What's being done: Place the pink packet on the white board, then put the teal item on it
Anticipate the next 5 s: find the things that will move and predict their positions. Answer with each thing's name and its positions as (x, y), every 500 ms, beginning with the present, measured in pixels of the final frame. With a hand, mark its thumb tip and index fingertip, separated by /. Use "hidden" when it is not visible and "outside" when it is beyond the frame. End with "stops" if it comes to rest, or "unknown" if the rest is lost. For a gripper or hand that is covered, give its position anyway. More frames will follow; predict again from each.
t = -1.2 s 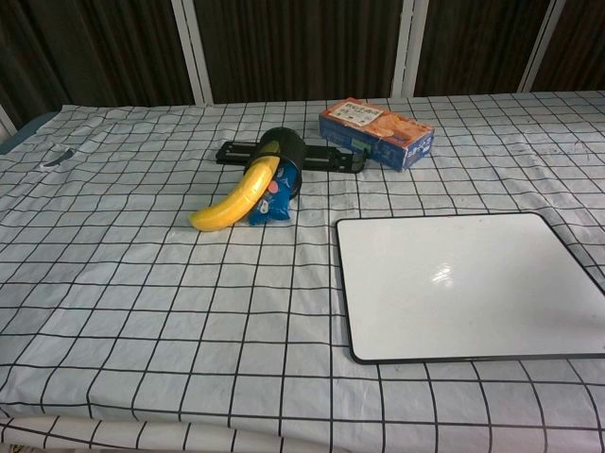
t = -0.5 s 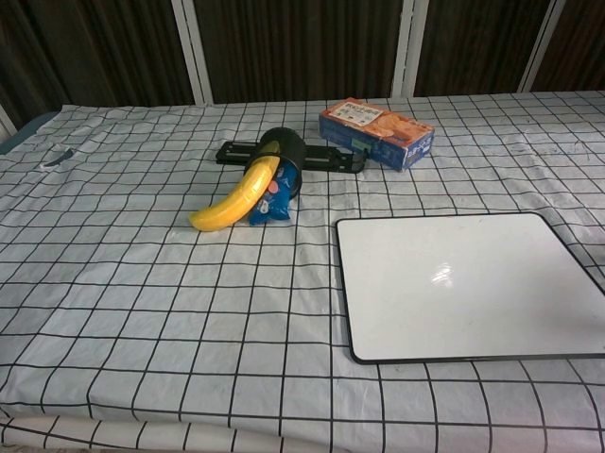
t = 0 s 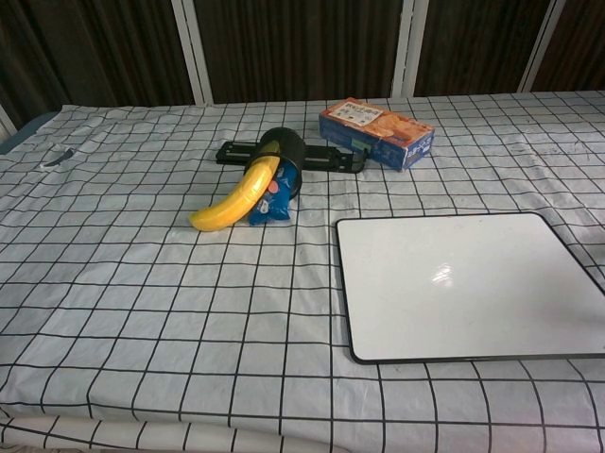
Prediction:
pink patterned packet: hidden hidden hidden (536, 237) (492, 256) stops
teal round cap: hidden hidden hidden hidden hidden hidden hidden hidden hidden (554, 216) (507, 239)
right robot hand: outside outside outside (551, 266)/(506, 218) (556, 271)/(515, 221) outside outside outside outside (556, 228)/(545, 206) (513, 248)/(497, 223)

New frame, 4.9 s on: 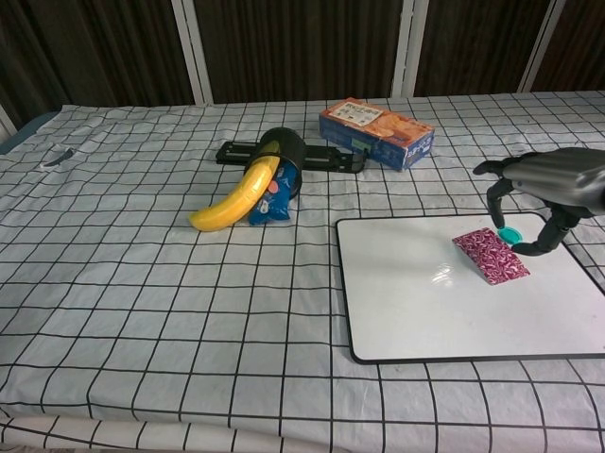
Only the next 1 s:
teal round cap: (510, 236) (498, 251) (498, 251)
right robot hand: (512, 248)/(500, 226) (517, 249)/(485, 210) outside

